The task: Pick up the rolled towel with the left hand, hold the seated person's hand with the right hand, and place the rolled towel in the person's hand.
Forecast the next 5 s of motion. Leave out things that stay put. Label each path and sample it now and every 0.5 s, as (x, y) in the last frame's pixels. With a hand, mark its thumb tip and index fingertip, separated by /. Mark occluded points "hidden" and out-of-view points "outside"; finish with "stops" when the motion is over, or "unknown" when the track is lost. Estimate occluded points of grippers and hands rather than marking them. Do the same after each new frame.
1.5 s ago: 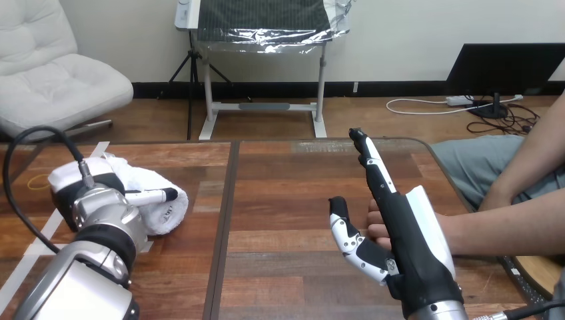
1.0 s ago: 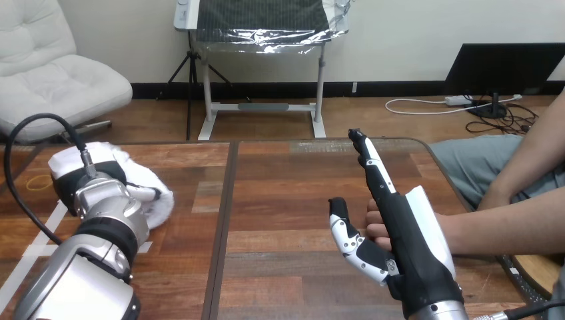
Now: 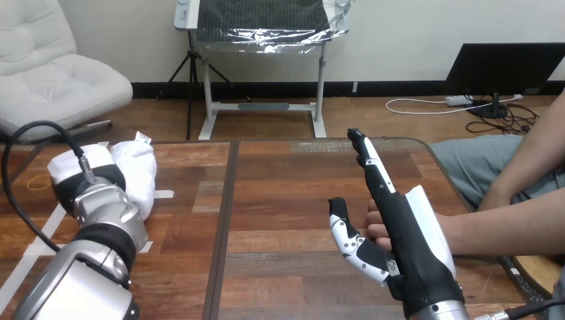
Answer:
rolled white towel: (131, 179) (136, 181) (141, 182) (148, 183) (155, 186) (159, 193) (163, 200) (157, 205) (155, 206) (159, 205) (163, 201)
left robot hand: (129, 199)/(117, 168) (133, 204)/(121, 170) (137, 209)/(125, 173) (153, 209)/(141, 176) (170, 210)/(158, 182) (180, 222)/(168, 196) (189, 234)/(178, 210) (200, 267)/(192, 241) (216, 298)/(208, 270) (234, 305)/(228, 278) (255, 290)/(248, 258)
right robot hand: (336, 200)/(351, 130) (335, 199)/(349, 129) (333, 198)/(347, 128) (332, 198)/(345, 127) (331, 197)/(344, 127) (331, 198)/(344, 128) (330, 200)/(343, 129) (330, 200)/(343, 129) (330, 200)/(343, 129) (330, 199)/(343, 128) (327, 192)/(340, 120)

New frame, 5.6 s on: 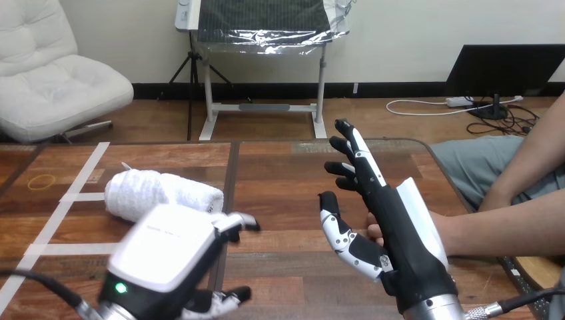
left robot hand: (249, 292)/(259, 229) (223, 267)/(240, 174) (200, 253)/(227, 146) (178, 243)/(208, 141) (157, 233)/(190, 134) (159, 228)/(193, 136) (158, 227)/(194, 145) (160, 232)/(197, 157) (165, 240)/(203, 171) (168, 246)/(205, 178) (170, 251)/(204, 180)

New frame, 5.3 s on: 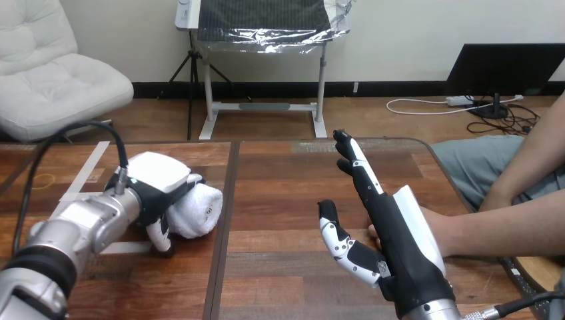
rolled white towel: (163, 202) (165, 201) (165, 200) (165, 200) (165, 204) (168, 208) (176, 208) (187, 202) (200, 192) (222, 187) (249, 193)
left robot hand: (170, 254)/(204, 182) (173, 251)/(204, 180) (175, 241)/(202, 181) (177, 230)/(200, 183) (185, 228)/(201, 184) (191, 230)/(204, 184) (199, 229)/(208, 181) (207, 223)/(211, 175) (221, 208)/(211, 162) (240, 196)/(217, 154) (258, 196)/(225, 160)

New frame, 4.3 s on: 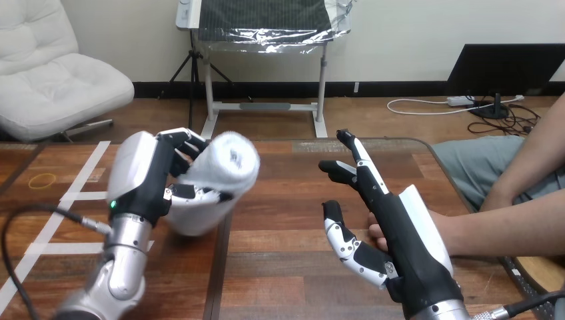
rolled white towel: (212, 184) (238, 190) (260, 199) (269, 208) (268, 210) (267, 202) (264, 181) (260, 172) stops
left robot hand: (232, 195)/(215, 151) (251, 196)/(222, 158) (266, 200)/(228, 168) (271, 205)/(229, 182) (265, 204)/(223, 189) (260, 197)/(218, 183) (255, 180)/(213, 166) (251, 171)/(208, 156) stops
right robot hand: (330, 202)/(340, 131) (331, 203)/(340, 132) (331, 205)/(341, 135) (333, 209)/(344, 140) (337, 218)/(348, 148) (364, 240)/(370, 163) (417, 241)/(419, 161) (447, 237)/(446, 159) (463, 242)/(459, 166) (471, 262)/(457, 188) (477, 277)/(459, 205)

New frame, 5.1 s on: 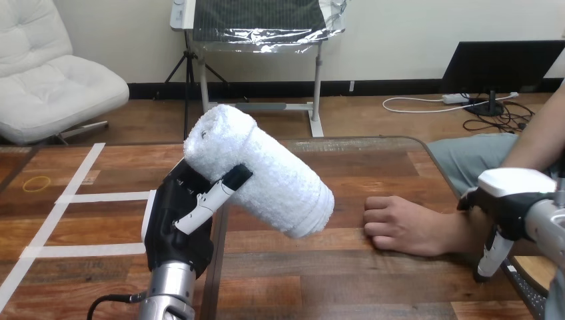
rolled white towel: (259, 171) (259, 171) (257, 172) (256, 173) (254, 173) (255, 177) (254, 178) (255, 182) (255, 187) (252, 193) (254, 199)
left robot hand: (249, 169)/(206, 155) (249, 169)/(206, 155) (247, 169)/(204, 155) (245, 169)/(202, 156) (243, 170)/(200, 156) (245, 173)/(202, 159) (244, 174)/(202, 160) (245, 177)/(204, 164) (246, 181)/(206, 169) (243, 187)/(204, 176) (247, 191)/(209, 181)
right robot hand: (478, 279)/(459, 208) (486, 281)/(463, 211) (491, 279)/(471, 211) (497, 276)/(478, 210) (502, 274)/(485, 210) (498, 273)/(482, 209) (492, 269)/(477, 207) (488, 262)/(480, 200) (484, 255)/(482, 193) (479, 245)/(477, 183) (470, 237)/(468, 175)
person's hand: (385, 202)/(366, 205) (385, 202)/(366, 205) (386, 202)/(367, 205) (387, 202)/(368, 205) (388, 202)/(370, 205) (388, 201)/(370, 204) (387, 200)/(369, 203) (386, 190)/(367, 194) (384, 181)/(366, 184) (372, 163)/(355, 168) (345, 155)/(334, 171)

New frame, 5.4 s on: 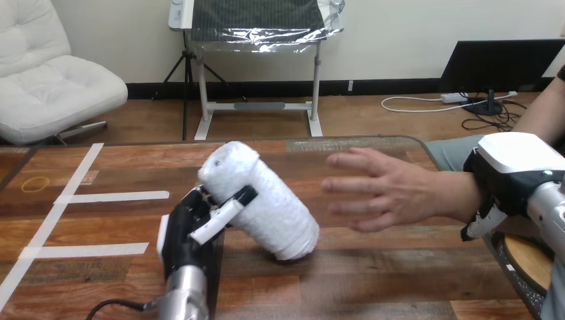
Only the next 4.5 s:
rolled white towel: (259, 201) (276, 187) (291, 176) (305, 165) (320, 155) (326, 152) (331, 149) (342, 142) (364, 128) (387, 109)
left robot hand: (254, 190)/(215, 180) (273, 175)/(234, 169) (289, 166)/(249, 159) (304, 159)/(264, 151) (319, 151)/(279, 142) (325, 148)/(284, 139) (331, 146)/(288, 134) (342, 145)/(300, 126) (353, 130)/(322, 110) (365, 110)/(347, 86)
right robot hand: (463, 236)/(463, 172) (457, 234)/(457, 170) (455, 232)/(456, 168) (454, 230)/(455, 165) (453, 228)/(454, 163) (455, 226)/(456, 161) (458, 225)/(458, 159) (458, 228)/(450, 156) (454, 229)/(442, 146) (452, 228)/(445, 134)
person's hand: (350, 150)/(327, 160) (342, 151)/(314, 175) (344, 150)/(310, 178) (349, 149)/(309, 178) (354, 148)/(307, 178) (356, 144)/(309, 176) (361, 140)/(314, 174) (371, 133)/(324, 172) (394, 124)/(339, 161) (420, 112)/(356, 138)

